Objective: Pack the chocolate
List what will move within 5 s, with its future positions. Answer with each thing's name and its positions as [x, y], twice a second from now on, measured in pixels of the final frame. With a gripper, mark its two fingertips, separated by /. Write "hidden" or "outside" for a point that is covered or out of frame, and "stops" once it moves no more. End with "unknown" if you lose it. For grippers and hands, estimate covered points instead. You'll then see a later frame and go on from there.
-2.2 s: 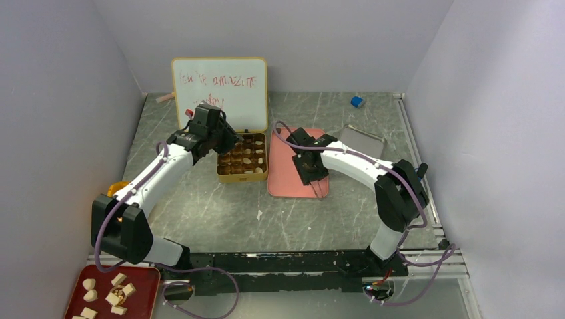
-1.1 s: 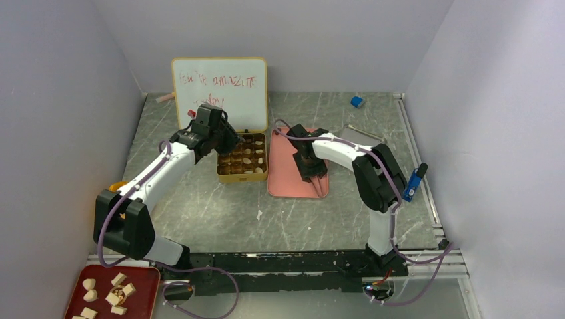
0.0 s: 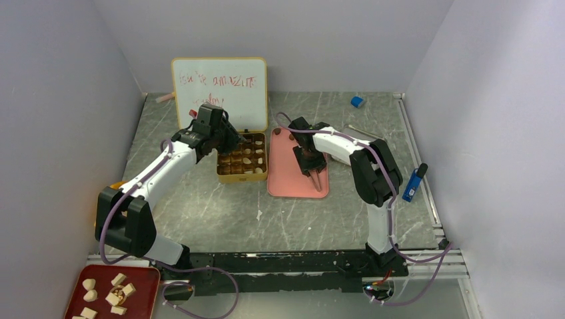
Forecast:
metal tongs with pink tips: [311, 170] [309, 167] [310, 170] [302, 168] [280, 163] [259, 163] [245, 163] stops
robot's left gripper: [238, 146]/[245, 140] [238, 146]/[245, 140] [239, 146]/[246, 140] [237, 144]/[244, 137] [224, 141]/[231, 134] [205, 133]/[213, 126] [198, 132]/[206, 125] stops
robot's right gripper: [308, 176]/[318, 172] [306, 174]/[316, 170] [311, 175]/[316, 173] [304, 174]/[309, 172] [276, 162]/[281, 160] [256, 167]/[261, 165] [246, 176]/[250, 173] [244, 177]/[251, 173] [244, 178]/[251, 173] [245, 175]/[252, 170] [245, 171]/[252, 166]

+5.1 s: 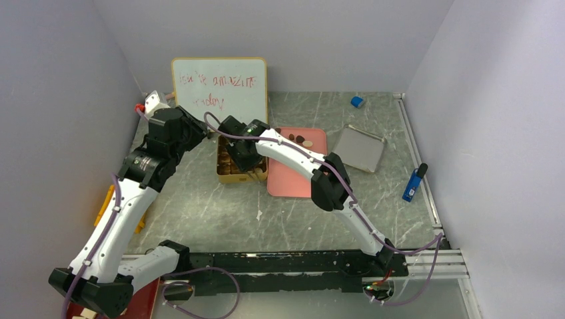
metal tongs with pink tips: [248, 165] [250, 164] [251, 163] [252, 162] [279, 172] [313, 186] [336, 195] [337, 193] stops
robot's left gripper: [196, 131]/[205, 124] [198, 131]/[207, 124] [200, 131]/[208, 124] [200, 131]/[208, 124] [203, 131]/[211, 124] [210, 133]/[218, 126] [212, 136]/[220, 130] stops
robot's right gripper: [245, 171]/[253, 167] [246, 172]/[254, 167] [249, 173]/[256, 169] [251, 170]/[255, 167] [285, 166]/[289, 164] [329, 185]/[333, 185] [334, 198]/[338, 198] [334, 197]/[342, 197] [328, 185]/[344, 185] [328, 154]/[341, 155] [326, 147]/[338, 148]

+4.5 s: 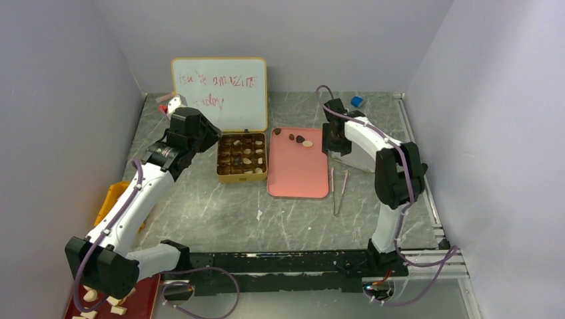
yellow bear-print tin lid: [359, 148] [359, 148] [359, 148] [359, 148] [359, 148] [360, 146] [359, 142] [347, 136] [313, 126] [296, 123] [281, 115]
robot's left gripper: [212, 137]/[220, 131] [213, 136]/[221, 130] [215, 135]/[223, 129] [216, 135]/[224, 129] [216, 136]/[224, 130] [216, 138]/[224, 133] [214, 141]/[222, 135] [222, 141]/[231, 134] [238, 136]/[245, 127] [254, 130]/[256, 121] [262, 129]/[260, 119]
robot's right gripper: [328, 154]/[341, 154] [326, 147]/[338, 148] [326, 145]/[336, 146] [329, 136]/[340, 137] [334, 137]/[344, 138] [338, 141]/[340, 141] [341, 147]/[341, 147] [330, 121]/[330, 121] [305, 117]/[305, 117] [306, 105]/[306, 105] [284, 99]/[284, 99]

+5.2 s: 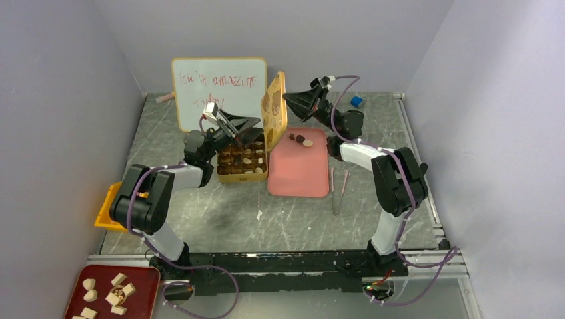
yellow bear-print tin lid: [274, 111] [271, 106] [267, 114] [264, 122] [266, 125] [267, 128] [267, 133] [263, 134] [255, 138] [250, 144] [247, 146]
robot's left gripper: [263, 129]/[260, 119] [262, 132]/[260, 122] [263, 133]/[260, 123] [263, 132]/[258, 121] [260, 136]/[256, 129] [256, 132]/[253, 128] [249, 123]/[248, 122] [245, 122]/[244, 121] [240, 126]/[240, 125] [237, 135]/[237, 134] [232, 134]/[232, 132]
robot's right gripper: [282, 96]/[282, 96] [281, 91]/[281, 91] [277, 94]/[277, 94] [267, 106]/[267, 106] [276, 109]/[276, 109] [285, 115]/[285, 115] [289, 132]/[286, 138] [290, 136]/[286, 143] [290, 133]/[287, 139] [290, 132]/[288, 138] [283, 131]/[285, 133]

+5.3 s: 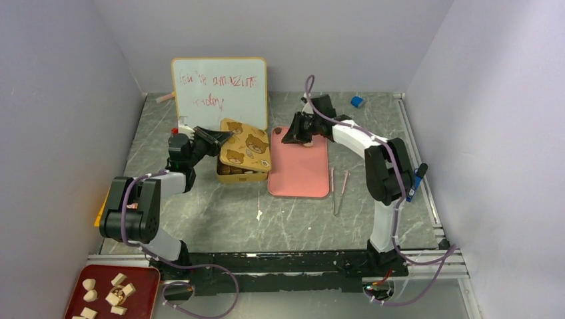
robot's left gripper: [232, 134]/[232, 133] [232, 134]/[233, 133] [233, 135]/[233, 133] [233, 136]/[233, 134] [230, 141]/[232, 136] [222, 143]/[226, 135] [214, 142]/[221, 134] [207, 146]/[214, 137] [206, 149]/[213, 141] [207, 153]/[214, 146] [209, 155]/[215, 148]
robot's right gripper: [282, 141]/[283, 142] [283, 158]/[284, 158] [279, 156]/[279, 156] [272, 156]/[272, 156] [269, 156]/[269, 156] [267, 154]/[267, 154] stops

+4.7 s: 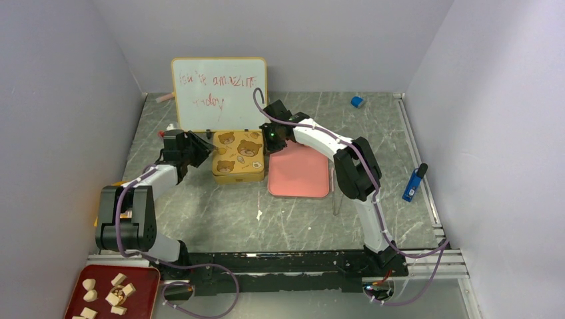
robot's left gripper: [208, 155]/[214, 147] [211, 156]/[217, 149] [213, 158]/[218, 153] [216, 158]/[221, 154] [217, 159]/[220, 155] [217, 160]/[220, 156] [221, 157]/[224, 153] [218, 154]/[222, 150] [214, 154]/[219, 148] stops
robot's right gripper: [265, 154]/[265, 154] [264, 154]/[264, 154] [265, 156]/[265, 156] [268, 159]/[268, 159] [269, 154]/[269, 154] [268, 154]/[268, 154] [263, 156]/[263, 156] [267, 147]/[267, 147] [279, 144]/[288, 143] [270, 149]/[276, 150] [267, 145]/[273, 146]

